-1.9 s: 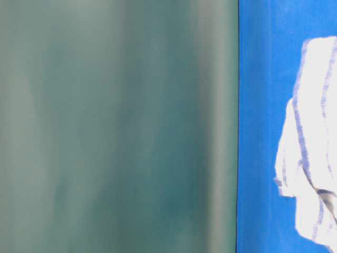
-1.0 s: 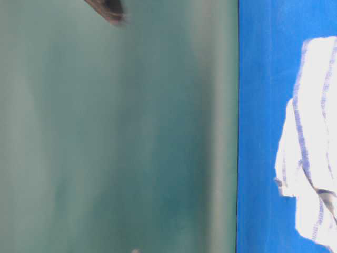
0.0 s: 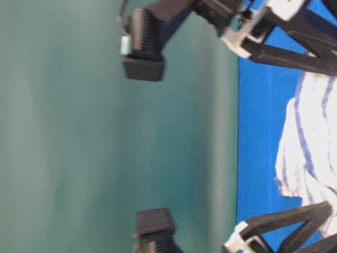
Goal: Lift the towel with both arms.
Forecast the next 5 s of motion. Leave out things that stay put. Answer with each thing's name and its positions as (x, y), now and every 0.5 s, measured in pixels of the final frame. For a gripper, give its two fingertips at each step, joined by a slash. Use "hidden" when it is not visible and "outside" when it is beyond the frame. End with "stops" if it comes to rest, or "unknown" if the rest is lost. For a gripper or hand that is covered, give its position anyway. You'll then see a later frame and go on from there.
white towel with blue stripes: (314, 143) (313, 143) (313, 144) (243, 161) (131, 161) (116, 144) (301, 83) (307, 90) (313, 97) (315, 100) (315, 100)
left gripper: (331, 208)/(336, 235) (334, 192)/(336, 200) (328, 218)/(333, 221) (195, 213)/(197, 217) (80, 220)/(82, 224) (15, 220)/(12, 232) (43, 211)/(27, 249) (153, 200)/(156, 232) (262, 189)/(286, 216) (325, 178)/(336, 206) (336, 174)/(336, 189)
right gripper: (336, 69)/(336, 53) (336, 75)/(336, 61) (333, 76)/(333, 72) (186, 95)/(189, 91) (72, 87)/(76, 82) (13, 84)/(14, 67) (49, 82)/(37, 23) (166, 65)/(162, 19) (283, 48)/(287, 15) (334, 41)/(336, 20) (336, 38)/(336, 28)

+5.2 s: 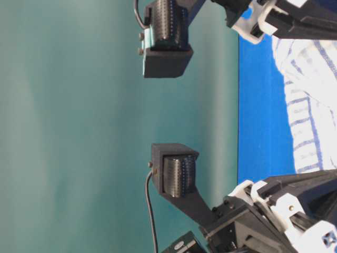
white towel with blue stripes: (315, 100) (292, 103) (183, 124) (117, 114) (149, 129) (313, 139) (312, 138) (312, 138) (312, 138) (312, 136) (306, 142)
left gripper: (336, 174)/(336, 180) (269, 185)/(272, 190) (93, 214)/(96, 218) outside outside outside (96, 218)/(97, 248) (234, 198)/(256, 231) (331, 186)/(336, 219) (336, 177)/(336, 203) (313, 191)/(314, 197)
right gripper: (336, 36)/(336, 31) (268, 55)/(273, 50) (68, 67)/(71, 63) outside outside outside (70, 81)/(66, 65) (238, 55)/(253, 42) (336, 48)/(336, 29) (336, 50)/(336, 35) (313, 60)/(315, 55)

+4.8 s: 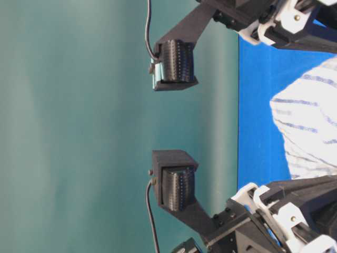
white towel with blue stripes: (312, 135) (298, 153) (163, 181) (114, 197) (131, 198) (271, 155) (314, 141) (314, 141) (314, 143) (314, 147) (266, 162)
left gripper: (336, 179)/(336, 184) (274, 211)/(277, 216) (39, 237)/(44, 245) outside outside outside (159, 236)/(163, 252) (259, 241)/(278, 252) (327, 237)/(333, 252) (336, 240)/(336, 248) (254, 247)/(256, 251)
right gripper: (336, 51)/(336, 46) (275, 75)/(279, 70) (41, 89)/(45, 84) outside outside outside (135, 75)/(147, 67) (254, 85)/(285, 75) (327, 97)/(336, 85) (336, 102)/(336, 95) (238, 104)/(241, 99)

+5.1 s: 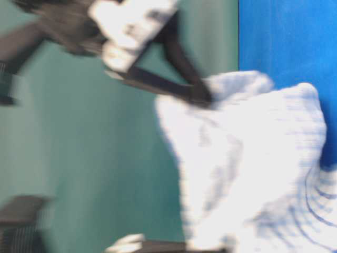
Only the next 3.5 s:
white towel with blue stripes: (250, 166) (137, 146) (75, 144) (70, 142) (132, 143) (275, 138) (304, 137) (304, 137)
left gripper: (227, 249)/(231, 252) (92, 250)/(95, 252) outside outside outside (36, 246)/(32, 252) (132, 248)/(139, 252) (254, 249)/(273, 252)
right gripper: (206, 104)/(211, 100) (72, 92)/(76, 87) outside outside outside outside outside (249, 74)/(277, 66)

